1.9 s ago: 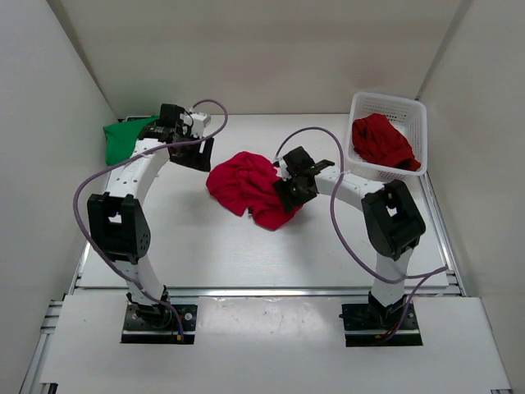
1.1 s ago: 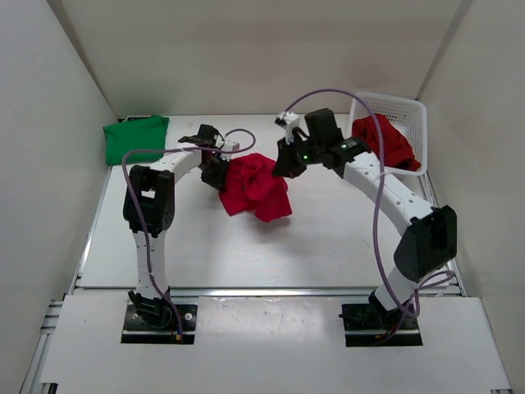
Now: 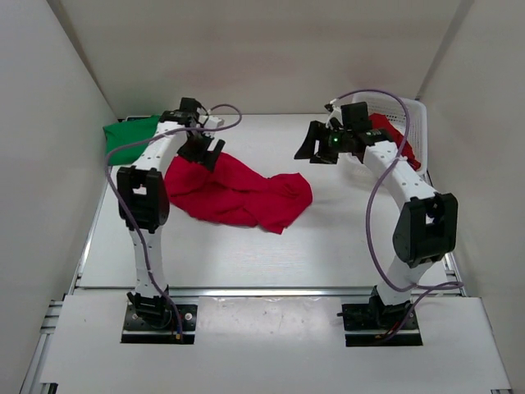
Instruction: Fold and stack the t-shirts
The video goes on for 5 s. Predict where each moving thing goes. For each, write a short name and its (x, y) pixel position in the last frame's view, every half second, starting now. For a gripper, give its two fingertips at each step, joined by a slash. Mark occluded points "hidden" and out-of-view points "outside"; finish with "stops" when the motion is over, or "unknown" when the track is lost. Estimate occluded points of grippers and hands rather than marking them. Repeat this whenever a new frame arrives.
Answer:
red t-shirt: (236, 193) (228, 191) (229, 191) (230, 190) (236, 187) (245, 184) (253, 181) (265, 136) (253, 135) (262, 204) (262, 205)
robot's left gripper: (192, 162)/(212, 171) (159, 174)/(182, 178) (169, 189)/(183, 192) (173, 193)/(173, 193) (134, 72)/(134, 72) (136, 138)/(136, 138) (161, 200)/(161, 200) (147, 53)/(147, 53) (171, 174)/(171, 174) (159, 250)/(159, 250) (162, 221)/(162, 221)
robot's right gripper: (296, 157)/(310, 161) (272, 215)/(291, 211) (285, 224)/(286, 223) (300, 216)/(300, 216) (340, 90)/(340, 90) (335, 171)/(335, 171) (323, 183)/(323, 183) (363, 40)/(363, 40) (334, 184)/(334, 184) (329, 246)/(329, 246) (332, 227)/(332, 227)

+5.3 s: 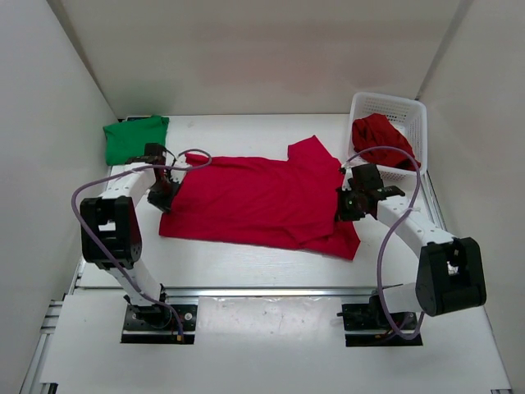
red t-shirt: (262, 201) (264, 198) (264, 196) (264, 196) (265, 197) (257, 209) (253, 214) stops
robot's left gripper: (168, 212)/(168, 212) (178, 207)/(178, 207) (161, 194)/(183, 201) (154, 221)/(177, 224) (170, 224)/(170, 224) (157, 245)/(157, 245) (123, 230)/(148, 239) (245, 190)/(250, 212) (291, 237)/(287, 255) (293, 239)/(288, 254) (292, 247)/(292, 247)
robot's right gripper: (336, 219)/(336, 219) (337, 208)/(337, 208) (332, 194)/(344, 193) (348, 237)/(359, 243) (355, 245)/(355, 245) (359, 255)/(359, 255) (367, 235)/(370, 237) (330, 210)/(334, 212) (323, 216)/(327, 218) (322, 220)/(327, 222) (325, 225)/(325, 225)

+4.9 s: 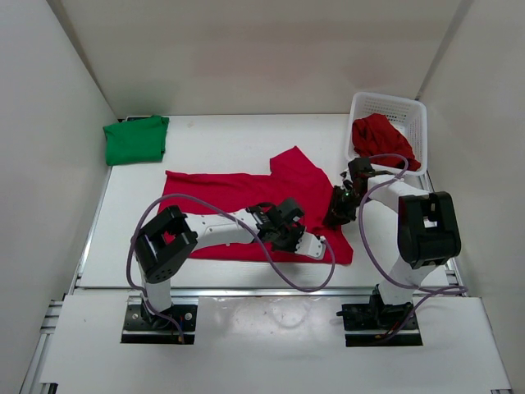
red t-shirt: (253, 214) (253, 214) (253, 214) (253, 214) (253, 214) (253, 214) (252, 216) (251, 229) (250, 242) stops
robot's left gripper: (293, 247)/(292, 248) (284, 250)/(284, 250) (281, 250)/(281, 250) (229, 171)/(231, 175) (143, 230)/(157, 232) (148, 248)/(157, 249) (156, 249)/(156, 249) (145, 265)/(145, 265) (124, 272)/(148, 280) (130, 198)/(154, 203) (146, 194)/(169, 195)
robot's right gripper: (323, 223)/(327, 225) (332, 222)/(332, 222) (330, 222)/(334, 224) (339, 203)/(345, 205) (339, 251)/(353, 259) (335, 261)/(348, 269) (344, 259)/(347, 261) (354, 271)/(354, 271) (351, 252)/(369, 265) (294, 157)/(310, 160) (284, 167)/(300, 171)

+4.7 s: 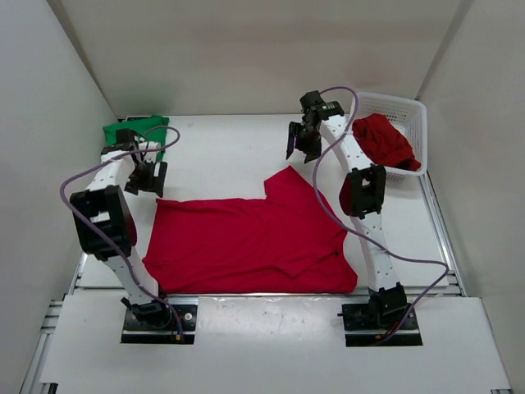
red t-shirt: (249, 242) (249, 242) (249, 242) (249, 248) (249, 254) (249, 258) (249, 258) stops
robot's left gripper: (139, 193)/(162, 195) (150, 195)/(172, 195) (153, 201)/(173, 200) (164, 203)/(164, 203) (156, 216)/(156, 216) (153, 235)/(153, 235) (155, 230)/(155, 230) (154, 201)/(161, 204) (146, 198)/(156, 197) (156, 202)/(168, 199) (163, 206)/(163, 206)
robot's right gripper: (287, 159)/(304, 163) (285, 170)/(294, 172) (289, 174)/(289, 174) (302, 176)/(302, 176) (310, 208)/(310, 208) (321, 239)/(321, 239) (321, 238)/(321, 238) (307, 202)/(307, 202) (304, 197)/(304, 197) stops

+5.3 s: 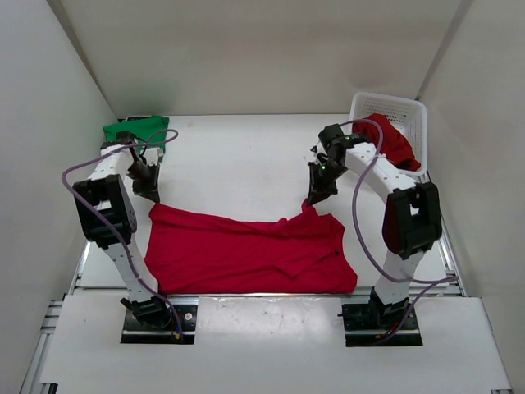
red t-shirt: (249, 254) (249, 258) (249, 259) (249, 259) (249, 259) (248, 257) (248, 233) (247, 217) stops
robot's left gripper: (159, 201)/(159, 201) (158, 237)/(158, 237) (151, 235)/(151, 235) (139, 238)/(149, 246) (140, 227)/(154, 234) (154, 237)/(154, 237) (155, 191)/(155, 191) (144, 188)/(161, 193) (150, 182)/(166, 190) (264, 175)/(272, 189) (284, 202)/(288, 212)
robot's right gripper: (307, 205)/(307, 205) (322, 248)/(322, 248) (324, 261)/(324, 261) (326, 268)/(335, 271) (329, 239)/(347, 247) (333, 240)/(333, 240) (330, 203)/(330, 203) (327, 204)/(336, 209) (320, 203)/(329, 207) (316, 220)/(326, 223) (316, 223)/(326, 226)

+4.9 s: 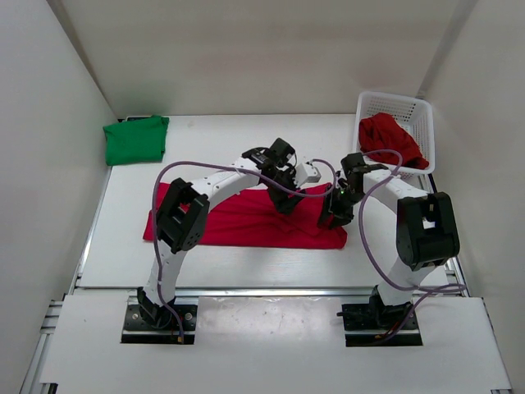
robot's left gripper: (284, 199)/(290, 214) (284, 207)/(284, 207) (282, 206)/(282, 206) (273, 212)/(273, 212) (271, 206)/(271, 206) (271, 204)/(271, 204) (263, 195)/(272, 204) (261, 196)/(272, 205) (260, 198)/(270, 208) (228, 163)/(246, 176) (158, 181)/(180, 187)
robot's right gripper: (318, 223)/(328, 227) (314, 225)/(322, 228) (318, 229)/(318, 229) (311, 245)/(311, 245) (318, 223)/(318, 223) (319, 211)/(319, 211) (319, 211)/(324, 212) (309, 224)/(317, 226) (317, 231)/(318, 232) (326, 226)/(336, 230) (331, 249)/(347, 258)

